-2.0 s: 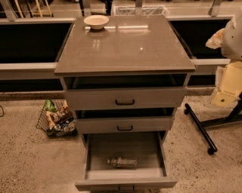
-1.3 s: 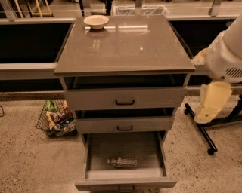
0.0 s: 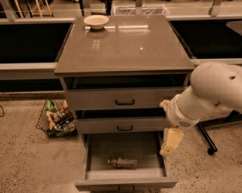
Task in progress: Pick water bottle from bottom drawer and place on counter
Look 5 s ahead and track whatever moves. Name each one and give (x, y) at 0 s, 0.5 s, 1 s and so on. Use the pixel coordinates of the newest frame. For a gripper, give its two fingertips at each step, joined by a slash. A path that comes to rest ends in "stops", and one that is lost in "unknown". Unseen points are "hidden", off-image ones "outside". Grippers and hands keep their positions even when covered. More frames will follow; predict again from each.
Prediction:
robot gripper: (160, 104)/(161, 154) (152, 117)/(153, 163) (144, 125)/(145, 166) (139, 129)/(140, 167) (137, 130)/(140, 168) (135, 137)/(139, 171) (135, 141)/(139, 173) (133, 143)/(137, 173) (132, 143)/(135, 173) (127, 143)/(130, 172) (125, 143)/(126, 172)

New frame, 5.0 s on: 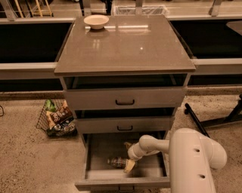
clear plastic water bottle: (123, 162) (123, 162) (123, 162) (121, 161) (121, 159) (123, 158) (129, 158) (126, 154) (124, 150) (121, 146) (119, 140)
robot gripper: (125, 143)/(126, 172) (121, 145)/(122, 172) (120, 148)/(120, 172) (119, 152)/(119, 168) (118, 152)/(118, 165) (121, 152)/(121, 165) (128, 152)/(128, 165) (125, 148)/(126, 162) (121, 144)/(124, 158) (118, 139)/(123, 153) (116, 133)/(121, 148)

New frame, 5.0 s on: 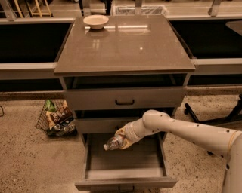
clear plastic water bottle: (119, 140) (122, 132) (125, 124) (127, 117) (129, 115) (132, 97) (133, 91) (135, 76) (137, 62) (138, 55) (138, 55)
robot gripper: (116, 133)/(121, 148) (118, 125)/(125, 140) (121, 117)/(128, 132) (122, 110)/(131, 126) (123, 107)/(133, 123) (125, 89)/(138, 103) (126, 83)/(140, 97) (128, 68)/(140, 84) (129, 54)/(141, 70) (130, 47)/(142, 64) (130, 47)/(142, 64)

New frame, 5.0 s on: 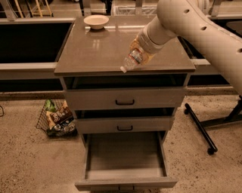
clear plastic water bottle: (138, 55) (137, 51) (136, 46) (135, 43) (135, 43) (139, 40) (144, 40) (144, 44) (144, 48) (146, 49) (146, 49)
robot gripper: (130, 47)/(142, 64) (131, 43)/(140, 60) (132, 38)/(139, 55) (132, 34)/(137, 53) (131, 34)/(137, 52) (135, 30)/(138, 50) (140, 29)/(138, 48) (140, 34)/(137, 52) (140, 39)/(136, 54) stops

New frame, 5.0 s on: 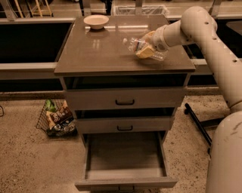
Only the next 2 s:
robot gripper: (141, 40)/(137, 55) (146, 35)/(137, 60) (150, 30)/(137, 64) (151, 27)/(138, 63) (155, 21)/(141, 60)

